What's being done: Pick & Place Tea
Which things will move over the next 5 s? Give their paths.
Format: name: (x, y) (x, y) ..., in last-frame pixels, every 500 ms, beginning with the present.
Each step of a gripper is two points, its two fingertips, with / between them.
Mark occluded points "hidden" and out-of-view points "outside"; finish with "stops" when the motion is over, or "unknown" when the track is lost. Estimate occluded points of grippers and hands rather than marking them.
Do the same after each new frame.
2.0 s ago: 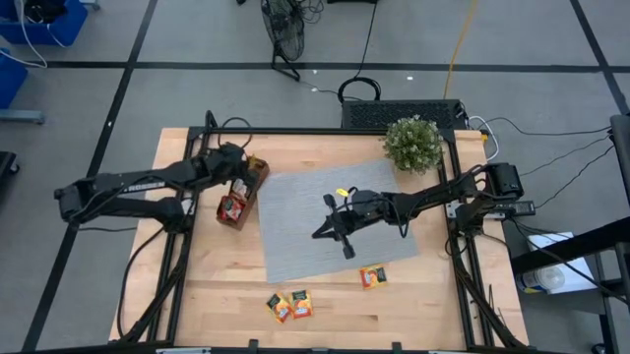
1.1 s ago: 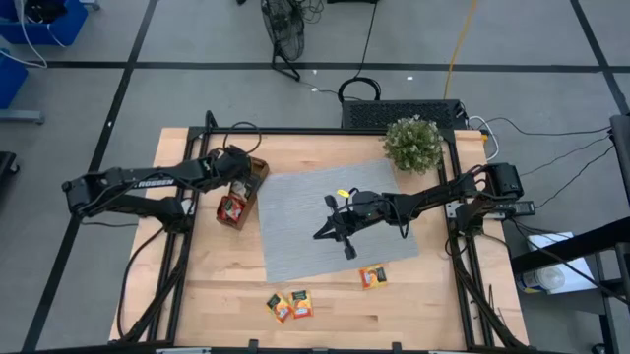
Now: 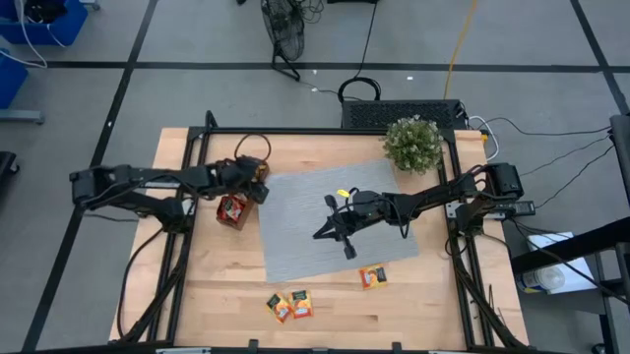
robot's left gripper: (255, 175)/(266, 183) (253, 173)/(262, 179) (254, 175)/(256, 176) (255, 172)/(255, 172) (263, 175)/(263, 175) (263, 174)/(263, 175) (257, 169)/(257, 170) (254, 170)/(255, 170) (247, 164)/(247, 164) (256, 169)/(256, 169) (251, 167)/(251, 167)

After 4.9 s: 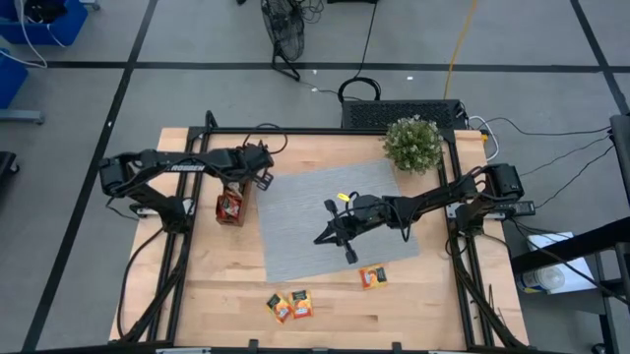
robot's left gripper: (252, 168)/(252, 168) (242, 167)/(242, 167) (232, 166)/(232, 166) (235, 168)/(236, 168) (235, 161)/(243, 165) (237, 159)/(247, 163) (237, 159)/(246, 162) (236, 160)/(245, 163) (238, 159)/(245, 161) (241, 160)/(242, 160) (253, 165)/(253, 165)

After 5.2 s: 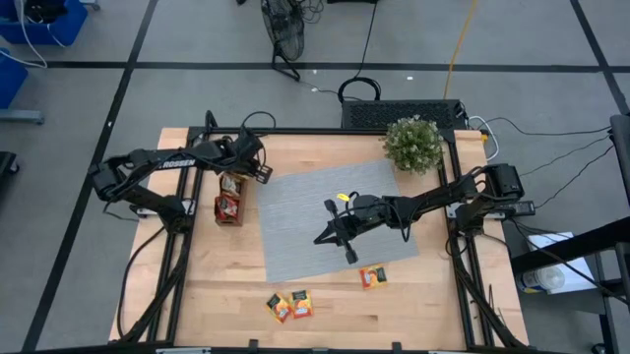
robot's left gripper: (257, 167)/(257, 167) (249, 158)/(249, 158) (231, 157)/(231, 157) (221, 157)/(221, 157) (220, 156)/(228, 158) (203, 161)/(214, 162) (235, 160)/(244, 162) (232, 154)/(242, 157) (239, 144)/(247, 150) stops
robot's right gripper: (312, 243)/(312, 243) (313, 243)/(313, 243) (313, 244)/(313, 244) (313, 244)/(313, 244) (313, 244)/(313, 244) (314, 244)/(314, 244) (314, 244)/(314, 244) (316, 246)/(316, 246) (342, 263)/(340, 257) (364, 287)/(360, 271) (369, 291)/(368, 278)

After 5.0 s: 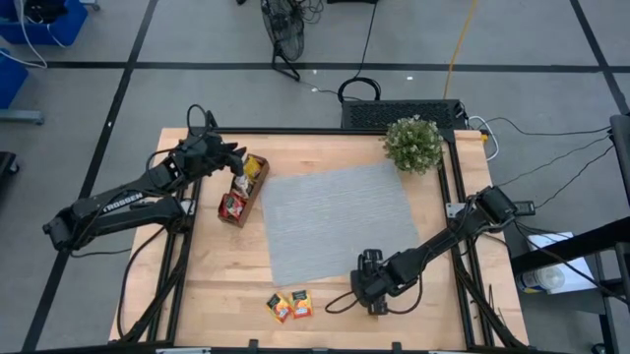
orange tea packet: hidden hidden hidden hidden (321, 252) (298, 206) (297, 205) (298, 216) stops
robot's left gripper: (240, 144)/(247, 148) (240, 144)/(247, 148) (240, 144)/(247, 148) (240, 144)/(247, 148) (240, 144)/(247, 148) (240, 144)/(247, 148) (263, 150)/(267, 155) (283, 201)/(278, 212) (295, 205)/(291, 218) (304, 207)/(300, 220) (301, 215)/(300, 217)
robot's right gripper: (369, 291)/(368, 278) (382, 289)/(380, 278) (388, 294)/(386, 275) (378, 288)/(376, 280) (310, 252)/(310, 247) (291, 204)/(291, 200) (290, 205)/(290, 200) (293, 216)/(292, 211) stops

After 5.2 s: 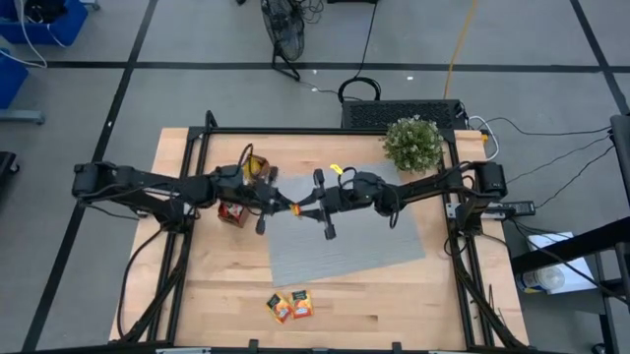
orange tea packet: (296, 210) (265, 171) hidden (256, 166) stops
robot's left gripper: (299, 206)/(299, 207) (271, 166)/(271, 166) (250, 156)/(250, 156) (240, 162)/(240, 163) (239, 167)/(239, 168) (236, 159)/(237, 164) (246, 150)/(247, 155) (269, 155)/(269, 160) (261, 169)/(262, 173) stops
robot's right gripper: (293, 216)/(292, 212) (291, 197)/(292, 193) (294, 189)/(295, 185) (295, 191)/(296, 188) (296, 192)/(297, 188) (296, 192)/(297, 189) (297, 194)/(298, 190) (300, 235)/(299, 231) (307, 277)/(304, 270) (311, 318)/(304, 303) (303, 325)/(298, 309)

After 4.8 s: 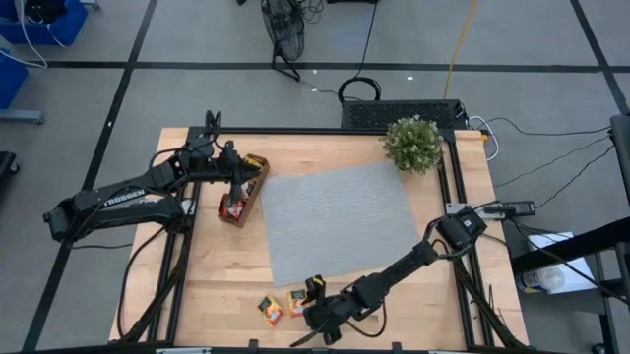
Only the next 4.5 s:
orange tea packet: (298, 303) (295, 301) (293, 296) (294, 282) (288, 244) (281, 205) (275, 174) (275, 172) (275, 172) (260, 157)
robot's left gripper: (262, 169)/(262, 172) (262, 169)/(262, 172) (262, 169)/(262, 172) (262, 169)/(262, 172) (263, 164)/(263, 168) (263, 163)/(264, 165) (269, 169)/(270, 171) (269, 162)/(272, 169) (272, 168)/(272, 169) (262, 151)/(262, 151)
robot's right gripper: (305, 321)/(301, 306) (302, 320)/(298, 306) (299, 303)/(299, 301) (298, 287)/(298, 286) (288, 217)/(288, 217) (282, 186)/(283, 186) (275, 176)/(275, 176) (275, 175)/(275, 175) (274, 178)/(274, 178) (272, 190)/(274, 185)

